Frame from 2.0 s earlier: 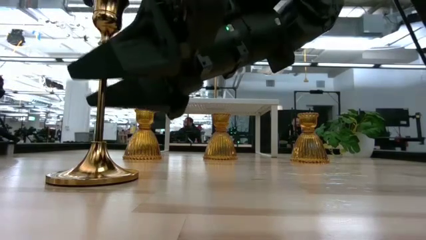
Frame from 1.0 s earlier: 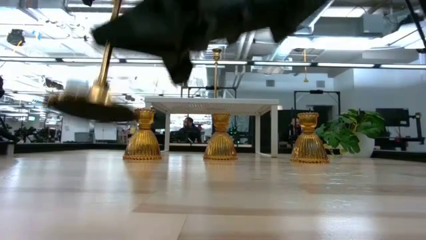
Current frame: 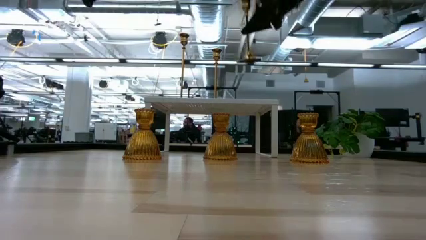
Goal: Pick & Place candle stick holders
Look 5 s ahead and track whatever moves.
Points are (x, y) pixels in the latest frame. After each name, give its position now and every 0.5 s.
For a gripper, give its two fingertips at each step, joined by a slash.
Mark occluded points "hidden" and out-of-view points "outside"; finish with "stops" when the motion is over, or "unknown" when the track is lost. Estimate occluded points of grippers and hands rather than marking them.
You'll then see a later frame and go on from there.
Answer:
tall brass candlestick: (248, 28) (245, 56) (243, 76) (243, 80) (244, 81) stops
right gripper: (241, 31)/(243, 33) (239, 58)/(241, 59) (238, 76)/(240, 77) (237, 79)/(240, 80) (238, 80)/(242, 82) (239, 80)/(244, 83) (243, 75)/(249, 79) (263, 65)/(268, 68) (301, 55)/(307, 56) (339, 44)/(345, 43) (344, 67)/(349, 67)

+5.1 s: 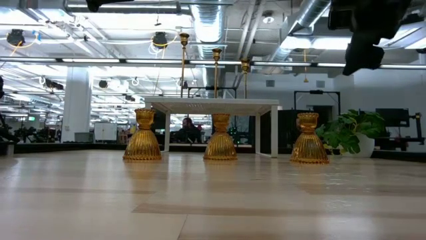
amber glass candle holder: (309, 138) (309, 138) (309, 138) (309, 138) (306, 137) (303, 136) (301, 134) (300, 129) (295, 123) (292, 118) (292, 118)
right gripper: (343, 73)/(347, 74) (349, 87)/(338, 63) (310, 107)/(306, 77) (310, 117)/(303, 111) (308, 119)/(302, 114) (305, 120)/(301, 116) (303, 119)/(299, 115) (301, 114)/(297, 111) (298, 108)/(294, 105) (296, 103)/(292, 101) (296, 103)/(292, 101)
left gripper: (136, 0)/(135, 1) (141, 3)/(143, 7) (142, 4)/(144, 7) (141, 1)/(143, 5) stops

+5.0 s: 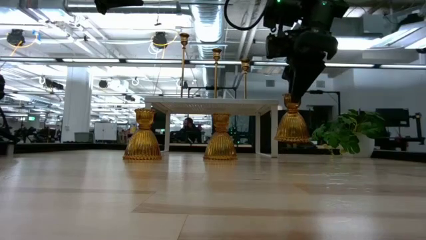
amber glass candle holder: (292, 118) (292, 118) (285, 87) (275, 71) (259, 77) (252, 82) (250, 84) stops
right gripper: (296, 103)/(292, 101) (296, 102)/(292, 100) (290, 70)/(287, 68) (278, 54)/(276, 53) (259, 63)/(257, 62) (251, 69)/(250, 67) (248, 73)/(247, 69) (247, 74)/(246, 69) (254, 67)/(253, 61) (271, 47)/(270, 40) (289, 27)/(288, 19)
left gripper: (141, 1)/(143, 4) (141, 1)/(143, 4) (141, 1)/(143, 4) (141, 1)/(143, 4) (141, 1)/(143, 3) (141, 1)/(143, 3) (141, 1)/(143, 3) (141, 1)/(143, 3) (143, 1)/(144, 6) (148, 2)/(148, 12) (154, 3)/(151, 18)

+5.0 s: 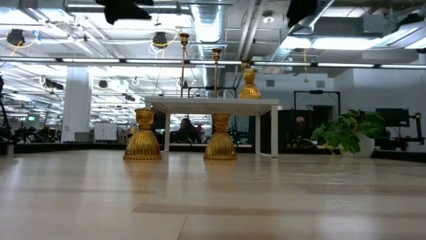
amber glass candle holder: (143, 135) (143, 135) (143, 135) (143, 135) (143, 135) (143, 135) (143, 135) (144, 135) (156, 96) (179, 44) (196, 42)
right gripper: (289, 27)/(288, 19) outside outside outside outside outside outside outside outside outside (319, 13)/(323, 15)
left gripper: (154, 3)/(151, 18) (143, 42)/(141, 49) (131, 80)/(130, 80) (124, 112)/(124, 106) (131, 119)/(132, 113) (138, 125)/(141, 121) (147, 124)/(147, 120) (154, 121)/(151, 119) (166, 76)/(163, 76) (187, 20)/(184, 22) (206, 22)/(203, 24)

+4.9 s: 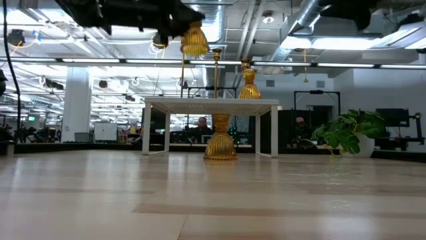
amber glass candle holder: (194, 37) (200, 63) (208, 79) (214, 83) stops
right gripper: (319, 13)/(324, 15) (319, 10)/(322, 16) (318, 8)/(321, 17) (318, 8)/(321, 17) (318, 8)/(321, 17) (318, 8)/(321, 17) (318, 7)/(320, 15) stops
left gripper: (205, 16)/(202, 18) (211, 46)/(207, 47) (218, 64)/(215, 66) (224, 70)/(221, 71) (226, 72)/(222, 73) (228, 70)/(223, 72) (221, 68)/(215, 70) (201, 32)/(195, 40) (174, 57)/(175, 58) (174, 100)/(181, 95) (190, 126)/(204, 122)

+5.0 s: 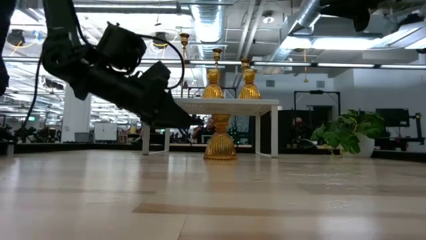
amber glass candle holder: (220, 137) (220, 137) (220, 137) (220, 137) (220, 132) (221, 109) (217, 89) (196, 83) (179, 80) (178, 84) (178, 84)
left gripper: (190, 126)/(204, 122) (205, 129)/(212, 124) (217, 127)/(220, 122) (227, 121)/(224, 119) (230, 118)/(226, 116) (229, 93)/(226, 92) (225, 72)/(221, 73) (204, 69)/(201, 70) (187, 70)/(184, 70) (187, 74)/(184, 73) (188, 69)/(183, 69)

